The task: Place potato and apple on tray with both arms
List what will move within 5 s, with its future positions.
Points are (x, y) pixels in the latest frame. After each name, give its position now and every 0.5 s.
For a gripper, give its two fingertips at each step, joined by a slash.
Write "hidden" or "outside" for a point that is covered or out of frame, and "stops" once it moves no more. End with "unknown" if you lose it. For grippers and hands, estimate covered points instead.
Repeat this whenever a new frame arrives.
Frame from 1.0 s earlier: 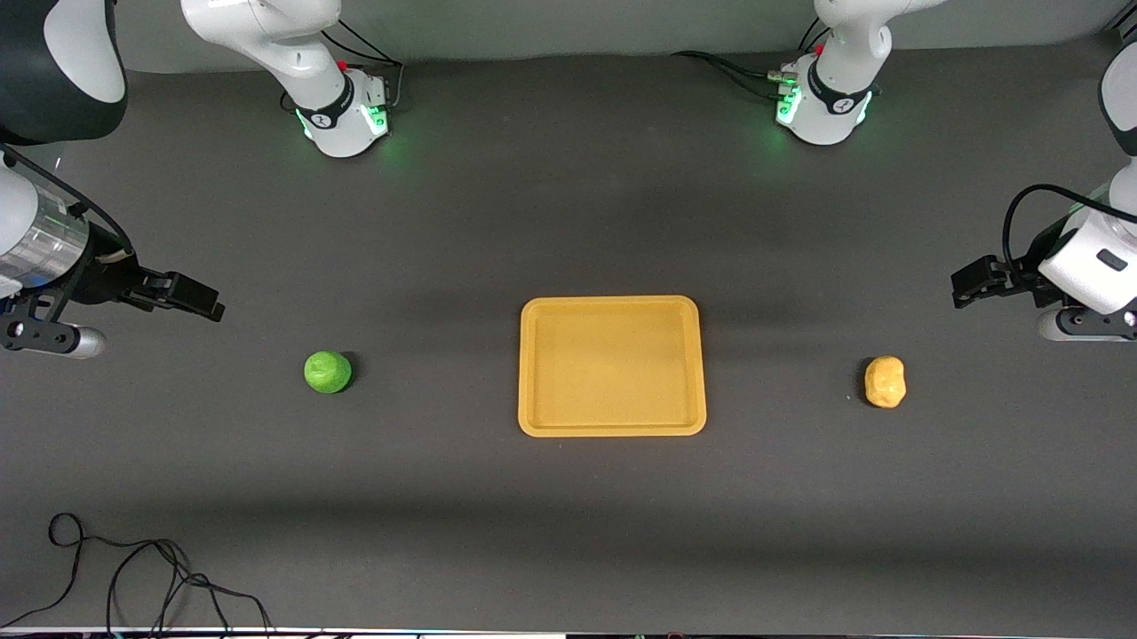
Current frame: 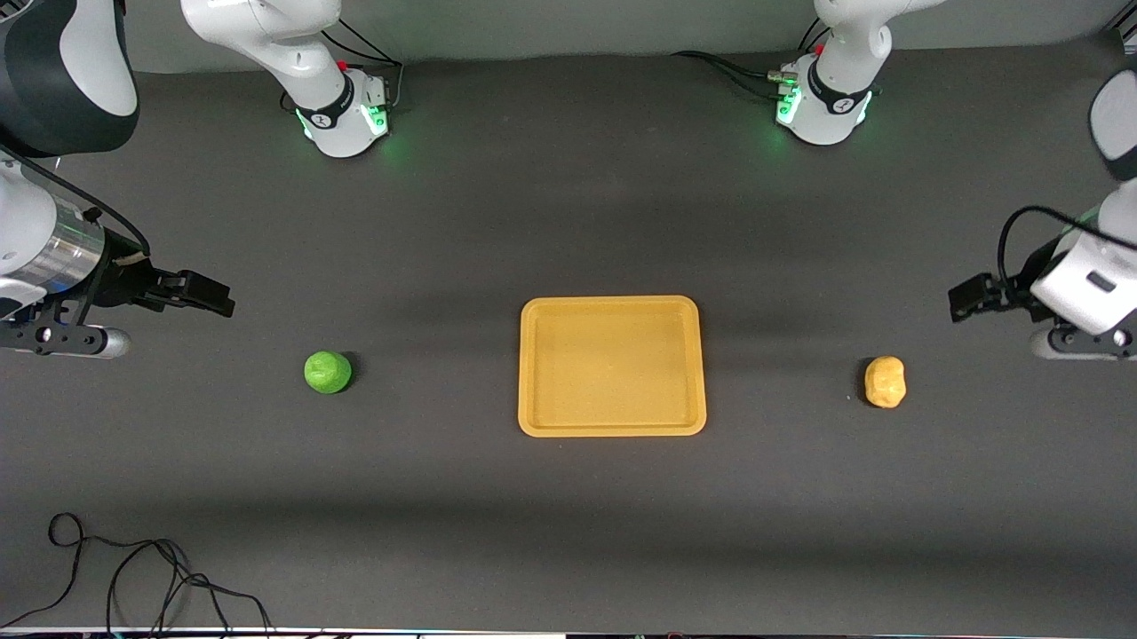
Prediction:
green apple: (327, 371) (327, 371) (327, 371) (327, 371) (327, 371) (327, 371) (306, 365) (343, 356) (457, 359) (560, 365) (592, 365)
yellow potato: (885, 382) (885, 382) (885, 382) (885, 382) hidden hidden hidden hidden hidden (673, 373) (673, 373)
robot's left gripper: (958, 313)/(1033, 311) (902, 385)/(960, 385) (870, 388)/(921, 390) (872, 380)/(906, 381) (868, 379)/(898, 381) (738, 361)/(769, 359) (666, 361)/(694, 356) (661, 366)/(692, 360) (672, 374)/(721, 361) (757, 379)/(806, 358) (910, 356)/(976, 353)
robot's right gripper: (167, 305)/(229, 310) (173, 304)/(238, 307) (189, 312)/(251, 316) (255, 348)/(308, 350) (287, 353)/(335, 355) (301, 371)/(341, 373) (290, 370)/(324, 373) (302, 358)/(339, 362) (445, 352)/(481, 364) (544, 364)/(575, 378) (580, 357)/(610, 371)

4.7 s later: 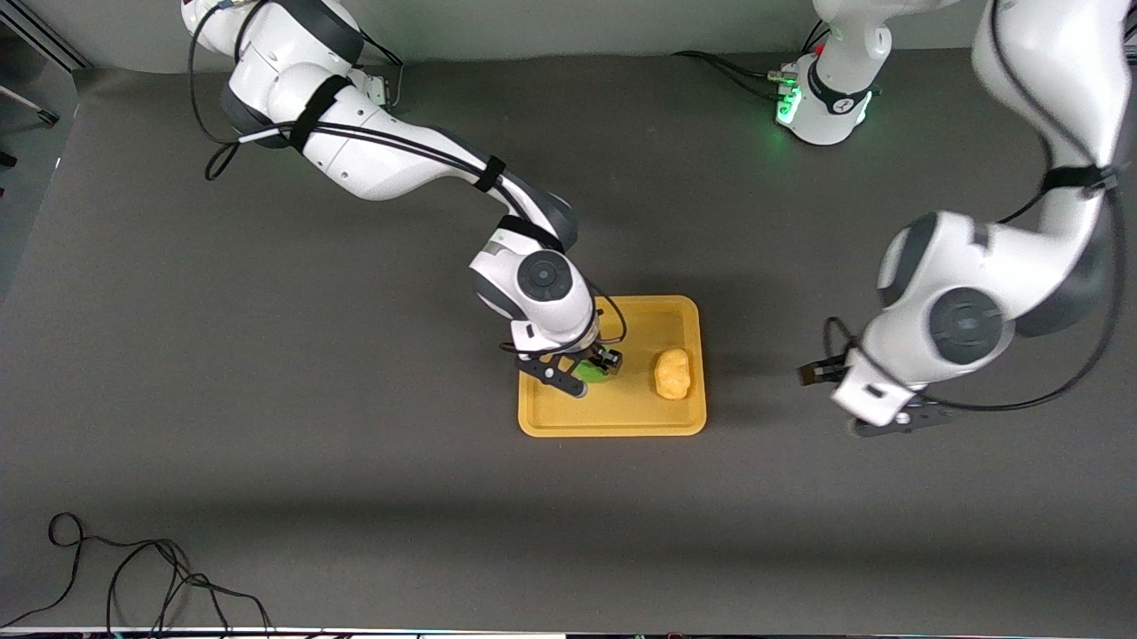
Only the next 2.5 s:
robot's left gripper: (814, 373)/(871, 360) (964, 340)/(1036, 338) (1023, 292)/(1109, 291) (1064, 273)/outside (1035, 274)/(1125, 275) (1048, 275)/outside
robot's right gripper: (573, 357)/(604, 371) (576, 358)/(606, 372) (566, 361)/(599, 377) (539, 358)/(583, 380) (398, 347)/(455, 364) (208, 339)/(268, 352)

